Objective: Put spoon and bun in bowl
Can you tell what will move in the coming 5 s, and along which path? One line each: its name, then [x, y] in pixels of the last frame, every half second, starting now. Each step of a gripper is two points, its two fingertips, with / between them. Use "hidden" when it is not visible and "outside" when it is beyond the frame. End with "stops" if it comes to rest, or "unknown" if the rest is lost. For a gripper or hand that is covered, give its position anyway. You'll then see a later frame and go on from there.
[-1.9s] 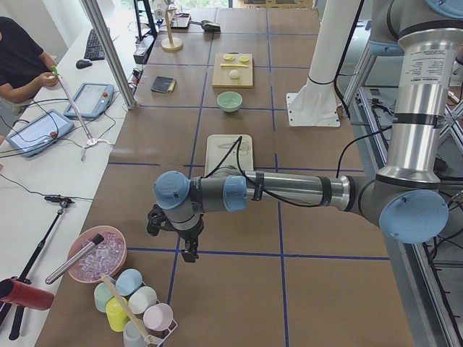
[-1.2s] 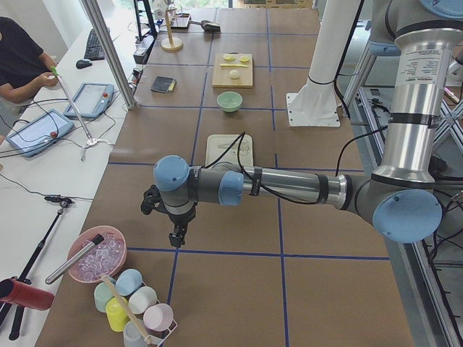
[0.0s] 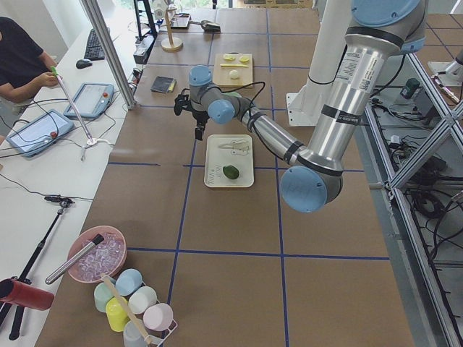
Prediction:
white spoon: [234, 145] [234, 145] [234, 145] [234, 145] [234, 145] [234, 145] [234, 144] [235, 141] [235, 135] [232, 124] [229, 115]
robot's left gripper: [201, 140]/[205, 124] [216, 142]/[218, 128] [221, 148]/[222, 134] [224, 150]/[225, 138] [226, 150]/[227, 139] [227, 150]/[227, 141] [227, 148]/[227, 144] [228, 147]/[228, 144] [230, 140]/[230, 137] [225, 131]/[225, 128] [222, 117]/[222, 114]
robot's right gripper: [216, 10]/[217, 6] [216, 21]/[216, 17] [215, 28]/[216, 24] [216, 32]/[217, 28] [216, 36]/[217, 32] [218, 41]/[218, 37] [218, 43]/[219, 39] [219, 45]/[219, 40] [220, 52]/[220, 47] [228, 70]/[228, 63] [232, 76]/[231, 68]

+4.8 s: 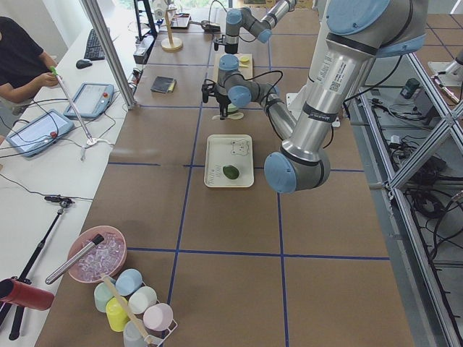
white spoon: [229, 116] [227, 112] [225, 108] [224, 105] [224, 104] [224, 103] [223, 103] [222, 103] hidden hidden hidden
robot's left gripper: [222, 120]/[222, 117] [219, 114]/[218, 112] [215, 113]/[214, 110] [213, 105]/[212, 103] [214, 100]/[214, 97] [219, 98]/[218, 96] [220, 104]/[217, 89] [208, 112]/[207, 97] [189, 124]/[192, 110] [178, 140]/[185, 126] [170, 152]/[179, 138]
robot's right gripper: [231, 75]/[230, 67] [234, 78]/[233, 70] [235, 78]/[234, 71] [234, 75]/[234, 74] [236, 71]/[236, 70] [235, 69]/[235, 68] [234, 69]/[234, 69] [234, 77]/[234, 77] [234, 89]/[234, 88] [228, 97]/[228, 96] [226, 100]/[226, 99]

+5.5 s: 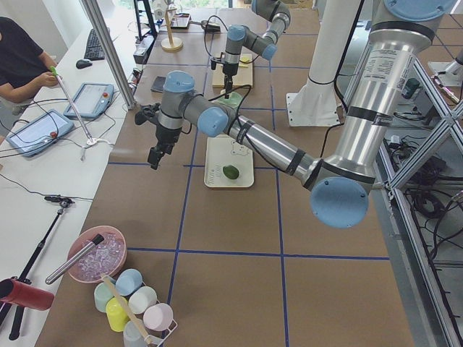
robot's left gripper: [153, 169]/[167, 156] [141, 191]/[158, 176] [155, 235]/[171, 215] [183, 254]/[193, 229] [187, 257]/[197, 232] [190, 259]/[199, 234] [192, 261]/[201, 236] stops
robot's right gripper: [227, 100]/[226, 93] [227, 97]/[226, 90] [232, 86]/[231, 78] [229, 59]/[229, 51] [223, 33]/[221, 25] [226, 13]/[223, 6] [232, 4]/outside stops

